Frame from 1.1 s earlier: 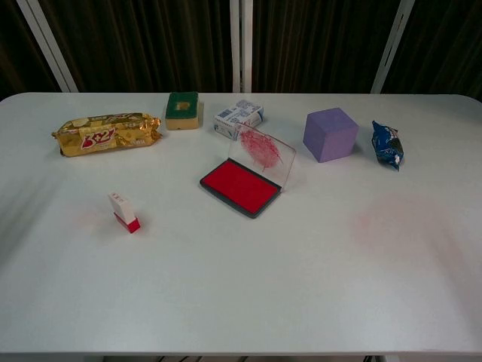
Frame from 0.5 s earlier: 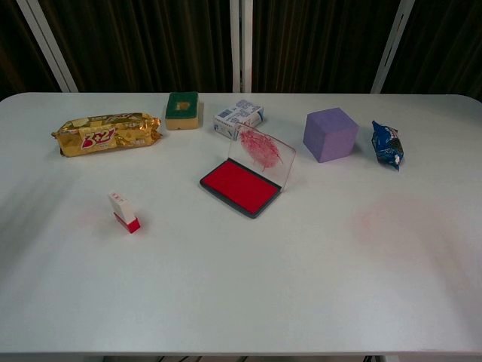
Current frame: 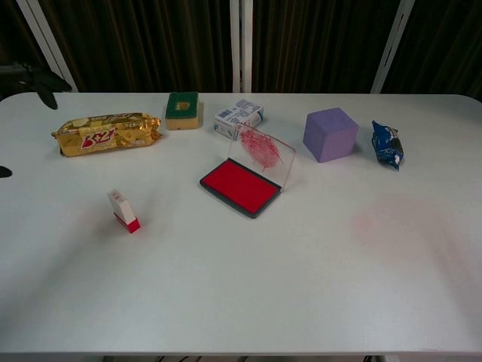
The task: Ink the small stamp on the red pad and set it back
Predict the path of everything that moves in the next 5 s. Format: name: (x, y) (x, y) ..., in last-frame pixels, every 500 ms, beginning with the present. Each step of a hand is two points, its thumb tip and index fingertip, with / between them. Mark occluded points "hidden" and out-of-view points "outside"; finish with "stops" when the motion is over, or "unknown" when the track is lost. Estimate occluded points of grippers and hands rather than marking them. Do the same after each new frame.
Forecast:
small white and red stamp: (124, 212) (124, 212) (124, 212) (124, 212) (124, 212) (125, 211) (139, 189) (195, 167) (238, 165) (241, 172) (227, 160)
silver and black robot hand: (11, 173)/(55, 107) (76, 207)/(139, 146) (95, 221)/(148, 174) (106, 225)/(141, 196) (116, 220)/(135, 205) (121, 217)/(129, 206) (138, 195)/(143, 182) (196, 172)/(201, 158) (240, 170)/(245, 157) (244, 177)/(249, 163) (230, 165)/(234, 151)

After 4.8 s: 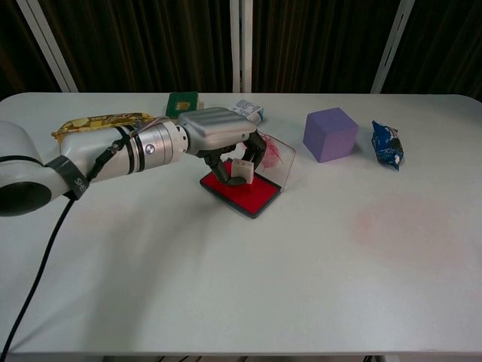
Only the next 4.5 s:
small white and red stamp: (242, 175) (206, 137) (105, 180) (83, 198) (84, 204) (85, 200) (85, 198) (79, 202) stops
silver and black robot hand: (245, 181)/(249, 167) (207, 141)/(211, 127) (106, 185)/(110, 171) (85, 202)/(87, 190) (85, 208)/(88, 195) (83, 203)/(93, 195) (80, 204)/(96, 193) (71, 203)/(89, 192) (38, 176)/(64, 159) outside

